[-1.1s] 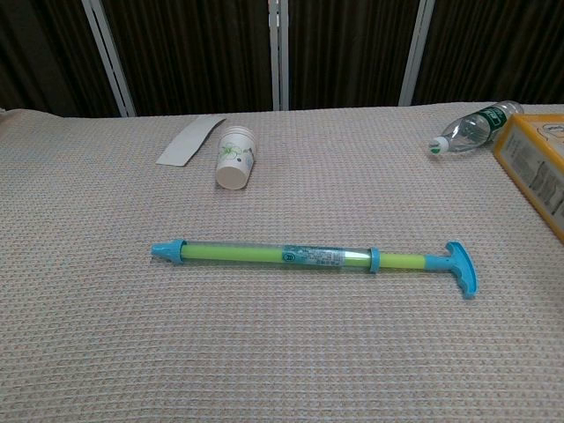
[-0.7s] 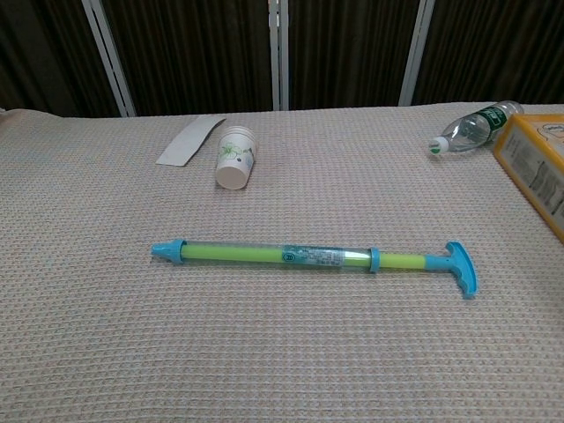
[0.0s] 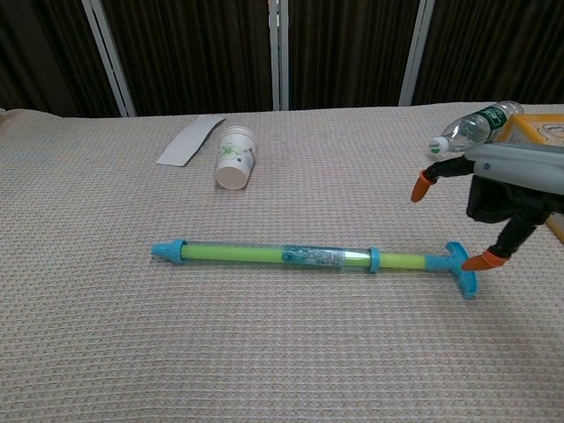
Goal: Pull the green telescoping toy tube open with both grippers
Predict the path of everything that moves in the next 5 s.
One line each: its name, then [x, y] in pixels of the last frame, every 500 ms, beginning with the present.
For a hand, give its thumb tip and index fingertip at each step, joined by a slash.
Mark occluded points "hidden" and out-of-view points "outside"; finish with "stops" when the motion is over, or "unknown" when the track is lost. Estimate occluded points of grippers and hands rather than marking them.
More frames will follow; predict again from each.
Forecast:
green and blue telescoping toy tube: [315, 257] [315, 257] [315, 257] [315, 259] [314, 260] [314, 258] [312, 256] [315, 256] [317, 252] [317, 244] [315, 234]
left robot hand: outside outside outside outside outside [153, 270]/[183, 220] [200, 277]/[223, 232] [207, 282]/[227, 239] [217, 273]/[227, 247] [212, 263]/[220, 239] [184, 253]/[189, 230]
right robot hand: [464, 267]/[414, 200] [406, 279]/[385, 246] [411, 276]/[399, 255] [414, 271]/[406, 255] [414, 268]/[407, 253] [412, 263]/[407, 249] [410, 262]/[405, 247] [412, 260]/[407, 245] [414, 256]/[410, 241] [419, 247]/[416, 233] [440, 236]/[437, 222]

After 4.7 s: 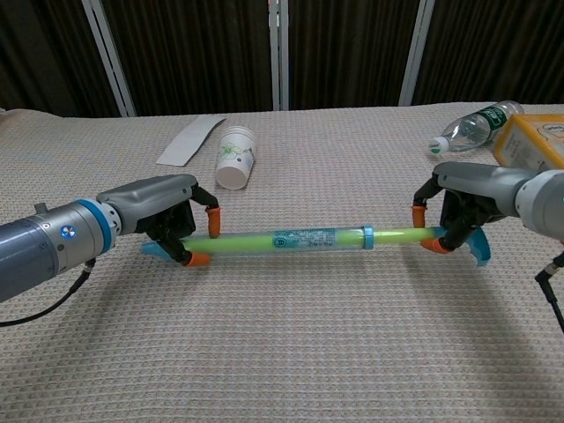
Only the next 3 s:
green and blue telescoping toy tube: [316, 240] [315, 230] [311, 214] [308, 208] [298, 226] [292, 240] [291, 241]
left robot hand: [209, 260]/[214, 236] [167, 249]/[173, 226] [128, 237]/[132, 216] [110, 231]/[114, 211] [102, 235]/[119, 195] [65, 204]/[88, 121] outside
right robot hand: [421, 242]/[420, 228] [453, 232]/[449, 218] [480, 213]/[477, 199] [491, 208]/[488, 194] [496, 223]/[478, 173] [514, 205]/[484, 115] outside

